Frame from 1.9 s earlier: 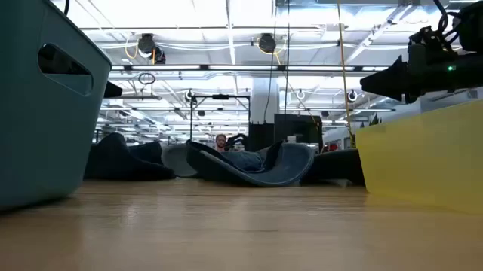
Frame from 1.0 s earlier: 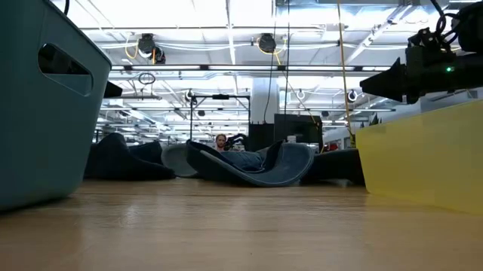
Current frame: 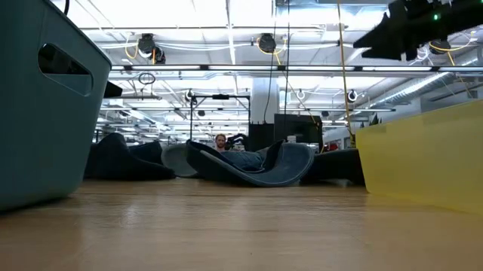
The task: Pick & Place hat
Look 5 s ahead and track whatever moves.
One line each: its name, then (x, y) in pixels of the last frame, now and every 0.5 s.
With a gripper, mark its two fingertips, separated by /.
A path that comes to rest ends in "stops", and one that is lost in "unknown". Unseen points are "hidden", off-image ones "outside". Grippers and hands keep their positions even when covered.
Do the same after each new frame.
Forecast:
right gripper: (353, 45)/(361, 56) (355, 21)/(363, 33) (354, 5)/(361, 19) (351, 0)/(357, 9) (345, 0)/(352, 7) (333, 0)/(338, 7) (322, 0)/(326, 11) (321, 7)/(323, 34) (325, 40)/(325, 61) (328, 73)/(327, 87) (332, 103)/(330, 111)

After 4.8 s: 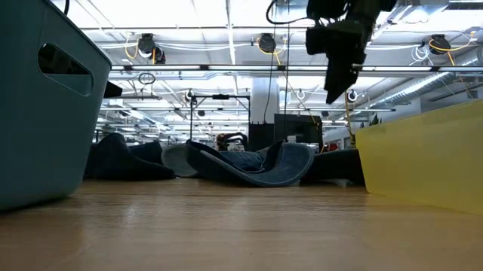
black baseball cap: (343, 166) (343, 166) (343, 166) (343, 166) (344, 167) (346, 166) (352, 154) (361, 129) (360, 95) (341, 58) (309, 31)
right gripper: (331, 93)/(328, 103) (335, 118)/(332, 124) (339, 143)/(335, 144) (343, 163)/(338, 161) (347, 165)/(342, 163) (350, 165)/(347, 163) (349, 151)/(346, 149) (352, 125)/(350, 123) (350, 88)/(348, 86) (336, 42)/(334, 40) (321, 11)/(318, 10)

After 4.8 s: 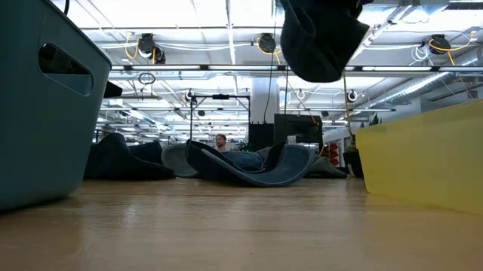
black baseball cap: (321, 36) (291, 24) (261, 12) (259, 5) hidden hidden hidden hidden hidden hidden hidden
left gripper: (122, 90)/(122, 94) (123, 85)/(122, 91) (124, 80)/(123, 88) (118, 26)/(123, 53) (108, 3)/(118, 16) outside outside outside outside outside outside

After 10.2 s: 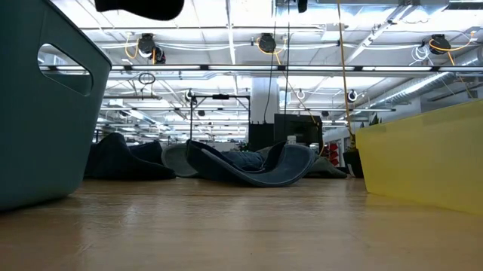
black baseball cap: (140, 5) hidden hidden hidden (76, 34) (71, 48) (66, 61) (64, 67) stops
teal plastic basket: (45, 104) (45, 104) (45, 104) (45, 104) (46, 104) (50, 104) (54, 105) stops

